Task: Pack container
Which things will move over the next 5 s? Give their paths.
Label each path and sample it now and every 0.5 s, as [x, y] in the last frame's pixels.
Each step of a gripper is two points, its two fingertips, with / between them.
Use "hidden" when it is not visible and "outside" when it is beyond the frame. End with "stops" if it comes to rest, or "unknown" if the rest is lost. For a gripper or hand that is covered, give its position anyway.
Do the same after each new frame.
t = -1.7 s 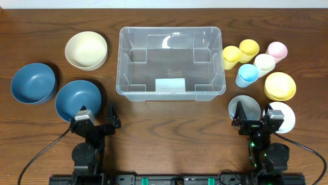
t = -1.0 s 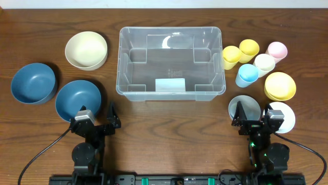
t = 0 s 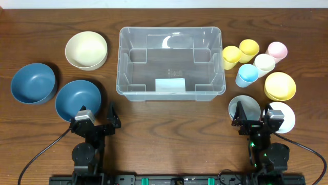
robot's right gripper: [239, 102]/[265, 103] [241, 101]/[267, 104] [243, 102]/[269, 105] [261, 80]/[293, 87] [247, 81]/[276, 87] [289, 87]/[312, 108] [291, 87]/[310, 107] [292, 85]/[309, 102] [287, 92]/[300, 105] [292, 95]/[297, 100] [291, 98]/[295, 102]

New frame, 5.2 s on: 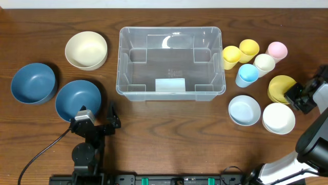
small yellow bowl: [283, 89] [282, 90] [307, 69] [227, 42] [184, 51] [190, 49] [192, 48] [192, 51] [192, 53] [192, 56] [192, 56]
robot's right gripper: [291, 101]/[292, 101] [291, 103]/[291, 103] [316, 80]/[316, 80] [239, 43]/[239, 43] [194, 48]/[194, 48] [206, 45]/[206, 45] [207, 46]/[207, 46] [204, 54]/[204, 54] [199, 53]/[208, 53] [195, 44]/[208, 43] [222, 45]/[242, 47]

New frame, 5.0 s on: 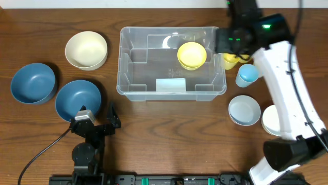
small white bowl: [278, 120] [278, 120] [278, 120] [278, 120] [277, 120] [276, 117] [274, 89] [247, 42] [199, 35] [194, 43] [192, 49]
robot's right gripper: [222, 45]/[242, 47] [275, 70]/[297, 79] [299, 110]/[313, 127] [276, 128]/[285, 142] [274, 133]/[278, 141] [280, 133]/[280, 133] [304, 100]/[304, 100] [266, 41]/[266, 41] [213, 38]/[213, 38] [208, 45]/[208, 45] [202, 48]/[208, 48]

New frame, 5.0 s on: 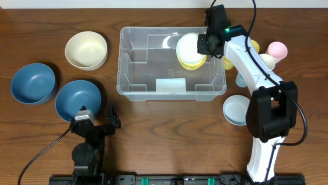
small grey bowl: [239, 110] [239, 110] [239, 110] [239, 110] [239, 110] [237, 112] [237, 112] [241, 107] [247, 70] [212, 29] [197, 43]
robot's right gripper: [202, 48]/[208, 48] [198, 52]/[208, 52] [217, 50]/[233, 51] [262, 80]/[279, 86] [247, 110]/[259, 117] [243, 118]/[255, 125] [247, 121]/[247, 121] [257, 115]/[257, 115] [261, 71]/[261, 71] [224, 32]/[224, 32] [209, 46]/[209, 46]

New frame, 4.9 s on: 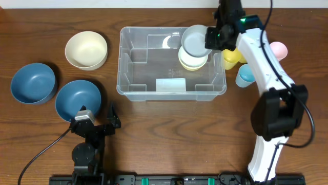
small yellow bowl: [193, 57] [193, 57] [193, 57] [193, 57] [193, 57] [193, 57] [198, 56] stops
small white bowl: [193, 55] [193, 55] [193, 55] [193, 55] [193, 55] [194, 55] [199, 54] stops
small grey bowl: [197, 41] [193, 50] [193, 54] [193, 54] [193, 54] hidden hidden hidden [201, 52] stops
robot's right gripper: [210, 44]/[210, 44] [205, 48]/[207, 49] [194, 54]/[206, 53] [168, 58]/[179, 53] [169, 65]/[178, 61] [169, 66]/[178, 62] [174, 65]/[183, 62] [172, 60]/[182, 56] [198, 42]/[217, 40] [254, 44]/[272, 50] [303, 51]/[318, 63]

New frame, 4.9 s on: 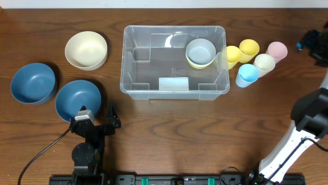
pink cup: [276, 52] [276, 52] [276, 56] [276, 62] [252, 54] [228, 45] [203, 54] [192, 69] [191, 74] stops
robot's right gripper: [301, 52]/[317, 63] [289, 50]/[302, 59] [281, 61]/[286, 64] [284, 68]/[284, 68] [312, 44]/[312, 44] [250, 41]/[250, 41] [205, 54]/[205, 54] [200, 73]/[200, 73] [198, 77]/[201, 77] [196, 74]/[206, 72] [197, 50]/[213, 49]

